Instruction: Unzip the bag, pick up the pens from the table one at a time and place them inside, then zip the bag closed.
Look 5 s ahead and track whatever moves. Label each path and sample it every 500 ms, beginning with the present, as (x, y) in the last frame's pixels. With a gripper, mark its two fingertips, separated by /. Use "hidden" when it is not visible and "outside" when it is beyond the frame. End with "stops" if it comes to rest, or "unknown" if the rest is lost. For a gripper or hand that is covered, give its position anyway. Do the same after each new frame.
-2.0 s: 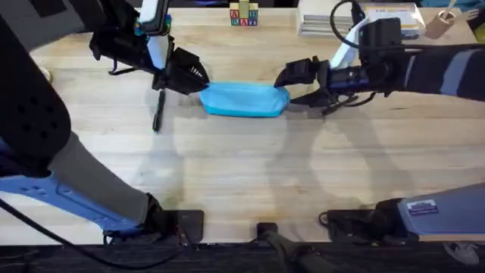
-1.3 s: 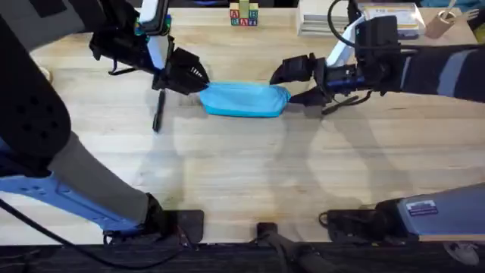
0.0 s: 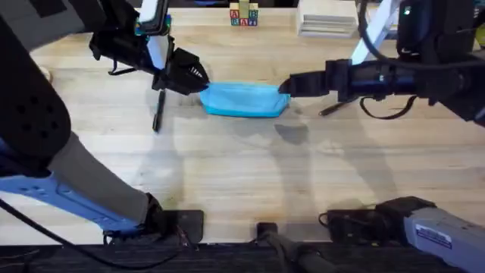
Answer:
robot's right gripper: (278, 84)/(299, 85) (288, 94)/(310, 74) (297, 106)/(313, 79) (287, 113)/(294, 92) (289, 104)/(294, 87) (286, 108)/(290, 92) (285, 105)/(289, 91) (285, 101)/(288, 90) (286, 96)/(287, 94) (286, 95)/(286, 95) (289, 84)/(289, 84)

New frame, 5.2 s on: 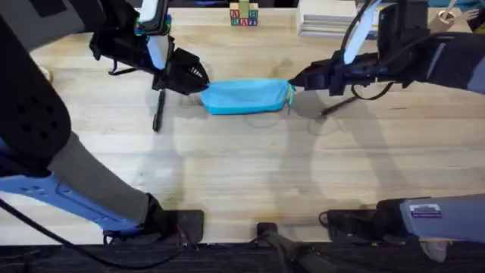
blue zippered pencil bag: (246, 96) (243, 96) (241, 97) (239, 97) (236, 97) (233, 98) (232, 98) (234, 98) (237, 98) stops
robot's right gripper: (291, 78)/(291, 78) (282, 82)/(282, 82) (266, 82)/(266, 82) (257, 76)/(257, 76) (253, 73)/(253, 73) (238, 84)/(238, 84) (236, 83)/(236, 83) (220, 76)/(220, 76) (231, 58)/(231, 58) (281, 87)/(281, 87) (284, 105)/(284, 105)

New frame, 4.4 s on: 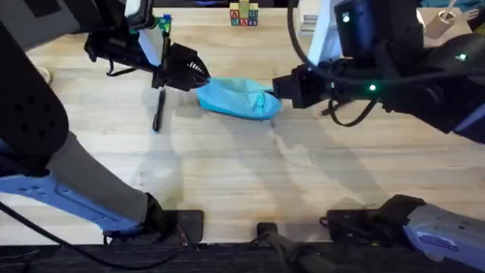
robot's right gripper: (276, 85)/(276, 85) (285, 102)/(286, 102) (252, 118)/(288, 118) (256, 110)/(294, 113) (253, 107)/(291, 110) (244, 101)/(282, 104) (247, 100)/(284, 103) (247, 95)/(282, 98) (254, 93)/(282, 96) (248, 90)/(274, 94) (252, 98)/(270, 100)

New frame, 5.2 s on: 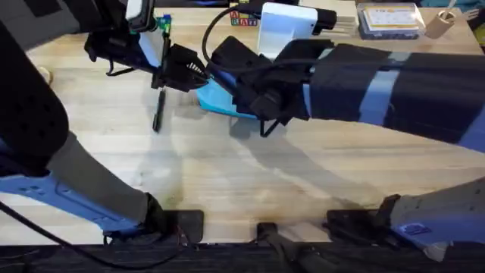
robot's right gripper: (254, 97)/(270, 100) (259, 96)/(267, 98) (262, 97)/(264, 97) (265, 96)/(266, 96) (259, 85)/(259, 85) (256, 83)/(256, 83) (244, 82)/(244, 82) (215, 73)/(215, 73) (199, 74)/(199, 74) (199, 77)/(199, 77) (206, 90)/(206, 90)

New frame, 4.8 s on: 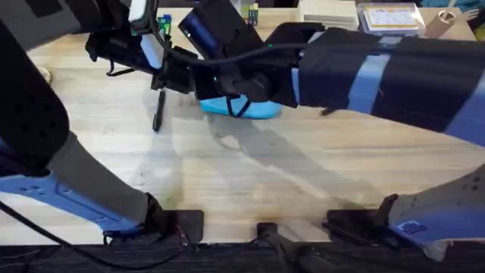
robot's left gripper: (210, 81)/(210, 81) (210, 81)/(210, 81) (210, 81)/(210, 81) (211, 75)/(211, 84) (212, 60)/(210, 95) (195, 40)/(199, 83) (169, 40)/(186, 82) (141, 43)/(178, 76) (131, 53)/(173, 77) stops
robot's right gripper: (203, 83)/(203, 83) (206, 91)/(206, 91) (204, 115)/(238, 98) (220, 95)/(260, 69) (251, 84)/(292, 57) (293, 59)/(293, 59) (315, 60)/(315, 59) (304, 68)/(304, 68) (281, 88)/(281, 88) (272, 86)/(272, 86) (258, 103)/(258, 96)

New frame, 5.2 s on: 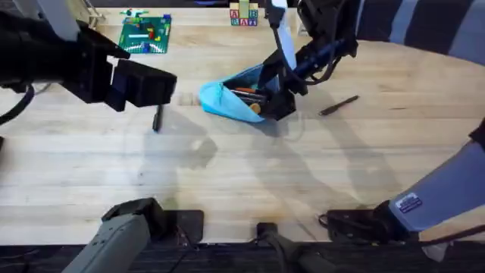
robot's right gripper: (257, 114)/(257, 88) (258, 114)/(259, 89) (271, 77)/(286, 52) (332, 58)/(380, 55) (357, 63)/(403, 86) (364, 63)/(402, 90) (347, 76)/(374, 98) (341, 78)/(365, 99) (337, 88)/(358, 110) (338, 95)/(353, 113) (345, 103)/(345, 103)

